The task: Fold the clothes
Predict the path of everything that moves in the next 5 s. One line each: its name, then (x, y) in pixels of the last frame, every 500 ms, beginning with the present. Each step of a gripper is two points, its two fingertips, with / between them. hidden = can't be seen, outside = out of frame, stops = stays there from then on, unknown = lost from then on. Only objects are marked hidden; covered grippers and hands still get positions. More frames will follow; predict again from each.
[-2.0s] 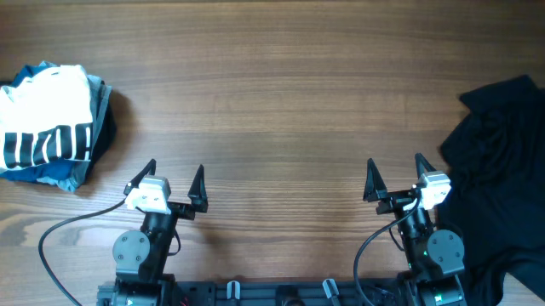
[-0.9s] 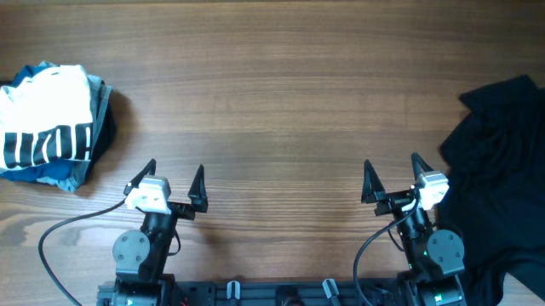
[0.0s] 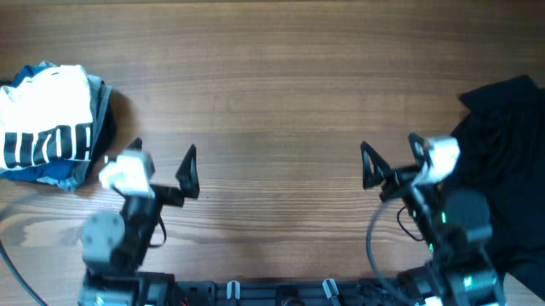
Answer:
black t-shirt: (508, 187) (508, 187) (508, 187) (456, 174) (325, 141) (325, 141) (310, 138) (272, 131) (257, 128) stops
robot's left gripper: (142, 138)/(192, 145) (163, 96)/(210, 100) (166, 99)/(212, 104) (167, 100)/(212, 105) (144, 102)/(193, 103) (213, 97)/(242, 101) (234, 100)/(241, 101) (161, 102)/(161, 102) (135, 85)/(155, 74) (141, 86)/(162, 75) (154, 86)/(180, 75)
robot's right gripper: (364, 142)/(408, 134) (366, 98)/(408, 107) (442, 135)/(464, 159) (418, 120)/(418, 121) (249, 145)/(274, 135) (365, 95)/(393, 103) (358, 113)/(388, 123) (370, 125)/(399, 139) (385, 123)/(404, 133) (456, 68)/(457, 68) (406, 111)/(422, 122)

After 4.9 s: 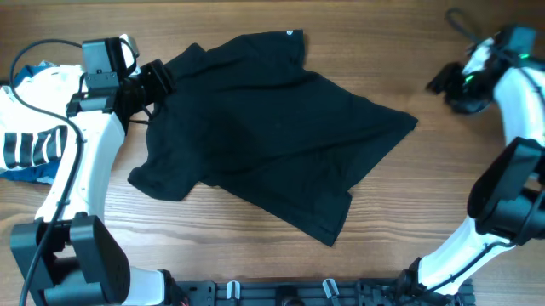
black t-shirt: (258, 128) (258, 127) (289, 117) (336, 104) (337, 104) (345, 108) (364, 116) (347, 120) (317, 120) (314, 121) (323, 123)
robot's left gripper: (150, 86)/(174, 75) (161, 86)/(188, 76) (161, 87)/(188, 78) (160, 89)/(191, 79) (175, 90)/(209, 84) (179, 92)/(215, 86) (217, 119)/(250, 120) (244, 124)/(245, 124) (171, 124)/(190, 119) (185, 95)/(218, 96) (198, 81)/(232, 87)
robot's right gripper: (421, 94)/(438, 106) (399, 116)/(413, 125) (442, 69)/(442, 69) (458, 85)/(477, 108) (424, 164)/(445, 185) (479, 181)/(479, 181) (484, 151)/(505, 185) (466, 136)/(486, 167) (427, 144)/(443, 161) (402, 137)/(411, 144) (449, 135)/(466, 156)

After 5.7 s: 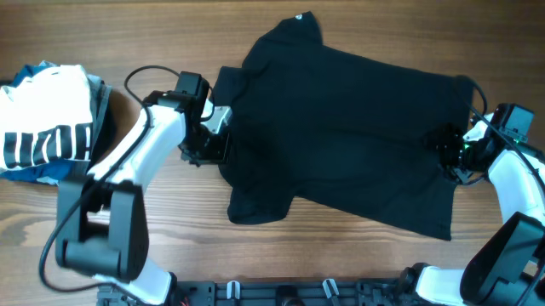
black t-shirt: (336, 127) (334, 127) (323, 130) (321, 131) (314, 137) stops
robot's left gripper: (219, 161)/(237, 162) (225, 172)/(238, 173) (173, 162)/(197, 154) (210, 199)/(217, 197) (186, 207)/(186, 207) (176, 200)/(181, 196) (177, 193)/(182, 189) (179, 188)/(184, 184) (179, 189)/(185, 184) (178, 189)/(185, 184) (179, 182)/(187, 176)
robot's right gripper: (421, 138)/(439, 162) (419, 141)/(437, 166) (416, 158)/(436, 182) (416, 158)/(436, 182) (438, 106)/(457, 124) (441, 103)/(460, 120) (444, 97)/(444, 97) (459, 72)/(476, 88) (442, 92)/(452, 100) (456, 84)/(457, 84) (464, 87)/(474, 101)

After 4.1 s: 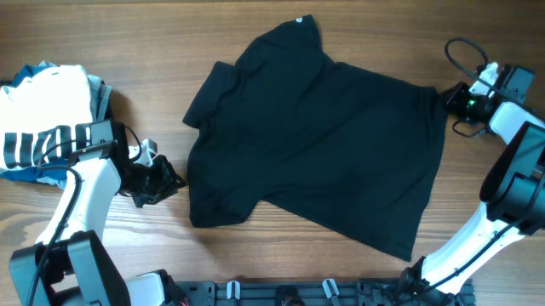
black t-shirt: (313, 137) (314, 136) (315, 135) (315, 135) (315, 135) (318, 135) (322, 134) (325, 135) stops
robot's left gripper: (179, 189)/(185, 184) (178, 189)/(185, 184) (180, 180)/(187, 174) (187, 178)/(195, 172) (196, 152)/(207, 148) (209, 121)/(219, 121) (209, 122)/(220, 121) (219, 94)/(234, 97) (232, 97)/(238, 99) (174, 109)/(174, 109) (157, 98)/(169, 95)
robot's right gripper: (440, 98)/(443, 101) (470, 76)/(470, 76) (449, 87)/(461, 100) (444, 88)/(444, 88) (479, 88)/(484, 99) (433, 99)/(441, 104) (479, 117)/(479, 117) (479, 58)/(496, 74) (422, 82)/(443, 95) (416, 113)/(439, 128) (422, 169)/(425, 171)

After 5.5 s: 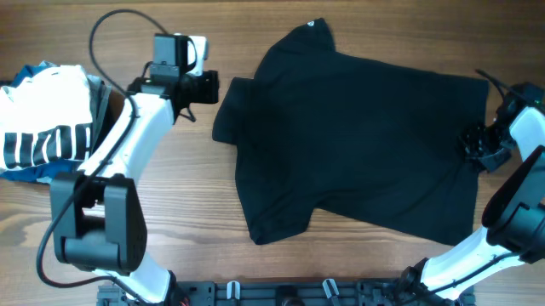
black t-shirt: (349, 139) (349, 139) (335, 132) (321, 126) (310, 121) (316, 122) (314, 121) (311, 120) (310, 111) (310, 102) (314, 99)
robot's left gripper: (199, 80)/(220, 82) (258, 78)/(270, 84) (206, 73)/(213, 73) (161, 77)/(187, 76) (176, 138)/(199, 134) (217, 206)/(239, 203) (234, 224)/(234, 224) (216, 198)/(216, 198) (204, 194)/(204, 194) (208, 138)/(208, 138) (222, 100)/(225, 100)
robot's right gripper: (458, 151)/(467, 162) (432, 109)/(446, 120) (416, 113)/(433, 123) (414, 151)/(420, 155) (435, 159)/(435, 160) (431, 142)/(445, 157) (412, 171)/(429, 189) (412, 201)/(431, 220) (426, 197)/(426, 197) (437, 150)/(437, 150) (433, 131)/(434, 135)

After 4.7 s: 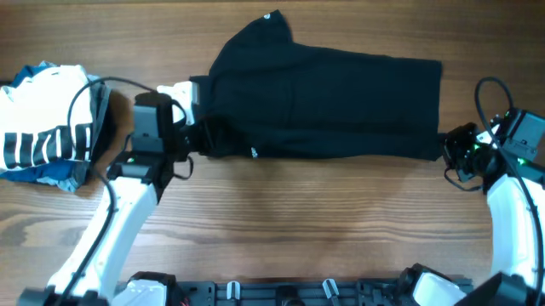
black t-shirt: (313, 99) (315, 99) (313, 99) (294, 106) (290, 115) (290, 128) stops
robot's left gripper: (217, 120)/(217, 120) (204, 104)/(232, 103) (193, 144)/(219, 140) (180, 148)/(180, 148) (172, 160)/(172, 159) (153, 168)/(175, 159) (163, 162)/(185, 152) (172, 149)/(195, 139) (192, 148)/(215, 143) (225, 149)/(236, 151) (235, 157)/(235, 157)
robot's right gripper: (440, 140)/(440, 141) (427, 122)/(436, 143) (414, 154)/(431, 177) (399, 155)/(413, 168) (402, 184)/(403, 184) (400, 165)/(418, 180) (393, 164)/(404, 174) (393, 160)/(393, 160) (401, 141)/(401, 141) (401, 144)/(401, 144) (400, 146)/(400, 147)

